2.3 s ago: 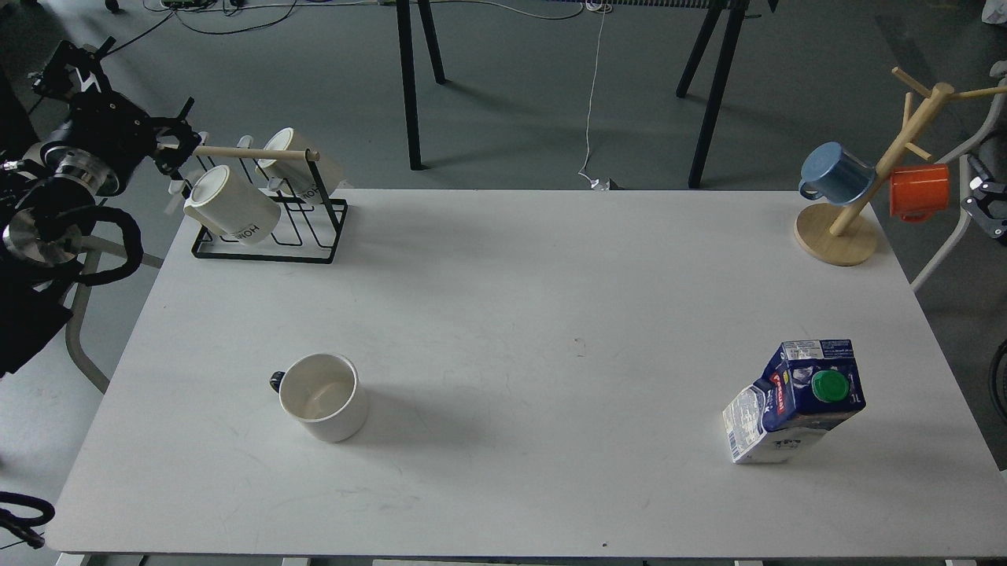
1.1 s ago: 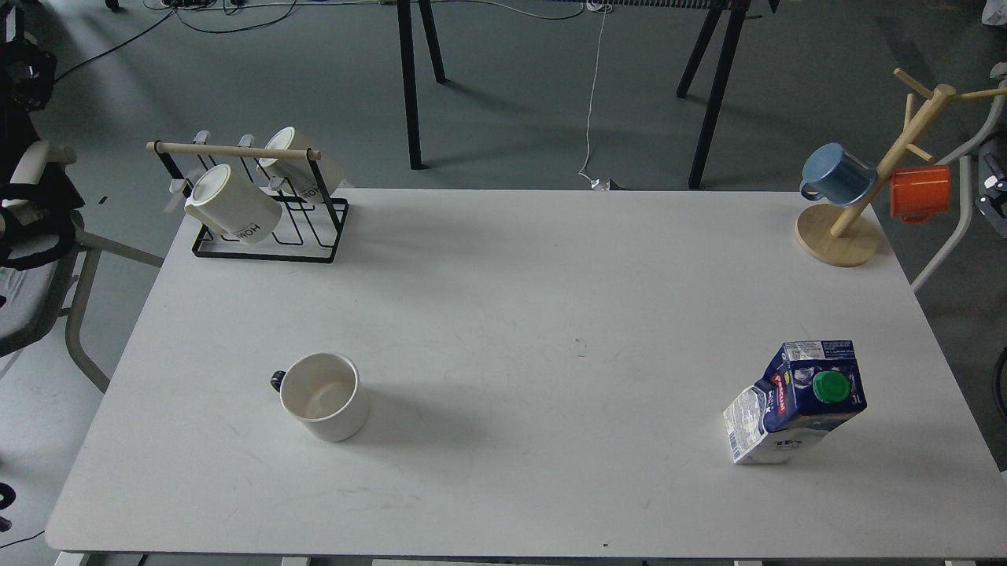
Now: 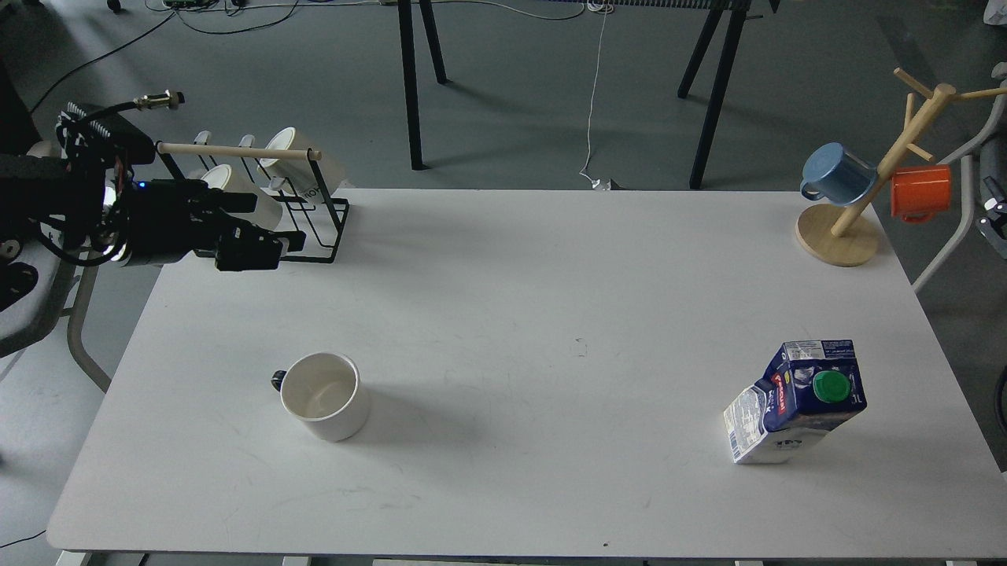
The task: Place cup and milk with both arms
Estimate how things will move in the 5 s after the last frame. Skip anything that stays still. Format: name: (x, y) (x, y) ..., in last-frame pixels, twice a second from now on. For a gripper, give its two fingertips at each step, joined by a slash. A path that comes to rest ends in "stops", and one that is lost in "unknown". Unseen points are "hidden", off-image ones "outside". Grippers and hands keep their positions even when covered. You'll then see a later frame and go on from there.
white mug with black handle: (323, 396) (323, 396) (323, 396) (323, 396) (331, 400) (356, 369) (428, 331) (485, 363) (512, 378) stops
robot's left gripper: (299, 246)/(254, 209) (321, 319)/(280, 281) (326, 365)/(289, 327) (338, 386)/(303, 351) (330, 375)/(330, 375) (328, 366)/(328, 366) (440, 301)/(440, 301) (497, 344)/(496, 344) (510, 357)/(499, 341) (516, 336)/(482, 315) (356, 100)/(350, 148)
robot's right gripper: outside/(990, 184) outside/(989, 192) outside/(989, 193) outside/(991, 199) outside/(991, 200) outside outside outside outside outside outside

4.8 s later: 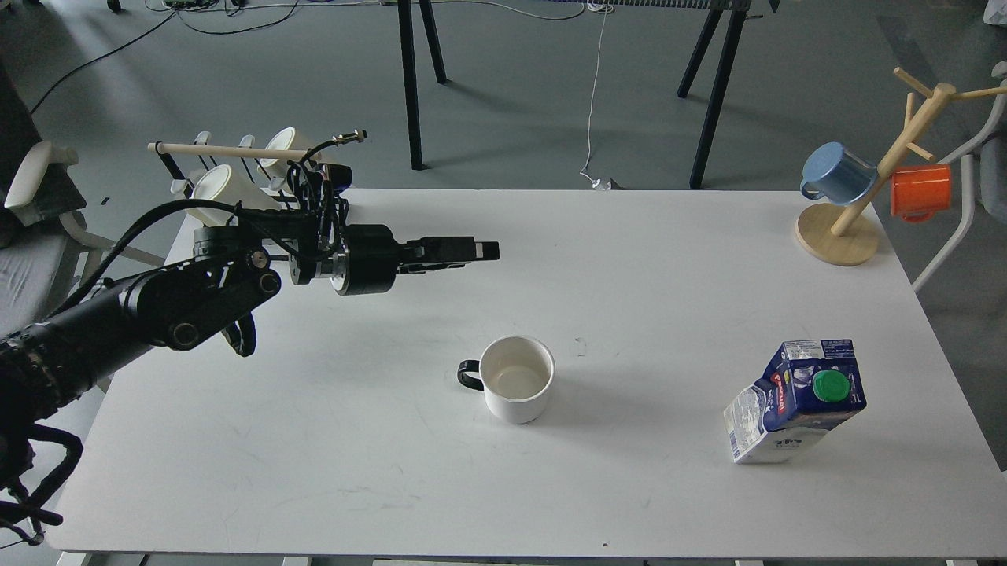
blue and white milk carton: (795, 401) (795, 401) (795, 401) (795, 401) (795, 401) (789, 399) (776, 396) (782, 391) (783, 390) (770, 386) (754, 380)
robot's left gripper: (482, 233)/(450, 248) (216, 39)/(243, 102) (193, 59)/(228, 121) (201, 69)/(235, 131) (214, 89)/(246, 149) (214, 105)/(245, 165) (213, 119)/(243, 178) (220, 125)/(249, 184) (227, 131)/(256, 189) (222, 139)/(251, 196) (219, 143)/(247, 200)
robot's right gripper: outside outside (1002, 458)/(925, 467) (884, 500)/(817, 522) (839, 448)/(774, 473) (808, 425)/(745, 451) (800, 412)/(735, 436) (805, 406)/(738, 424) (808, 419)/(742, 433) (788, 403)/(724, 417) (768, 397)/(730, 408)

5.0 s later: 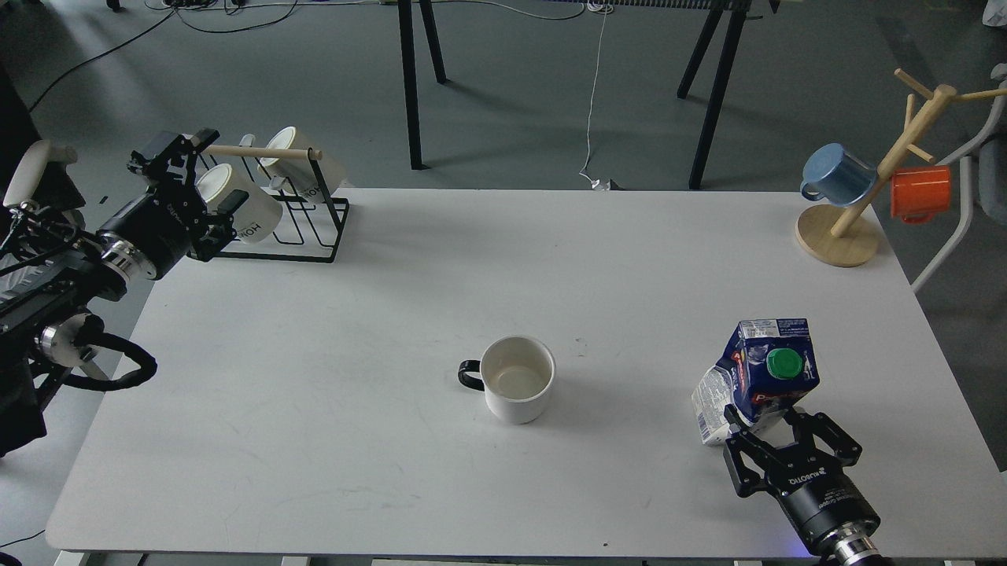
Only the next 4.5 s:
blue and white milk carton: (755, 380) (720, 374) (668, 354) (623, 355) (605, 355) stops
robot's left gripper: (219, 143)/(247, 199) (215, 147)/(243, 204) (214, 150)/(242, 206) (215, 153)/(242, 209) (214, 159)/(241, 215) (214, 161)/(241, 217) (214, 161)/(241, 217) (213, 164)/(240, 220) (212, 174)/(238, 230) unknown
robot's right gripper: (768, 397)/(730, 408) (744, 390)/(705, 404) (682, 367)/(644, 383) (636, 370)/(600, 388) (622, 368)/(583, 389) (637, 372)/(579, 403) (646, 393)/(588, 424) (717, 406)/(655, 447) (935, 193)/(846, 239) unknown

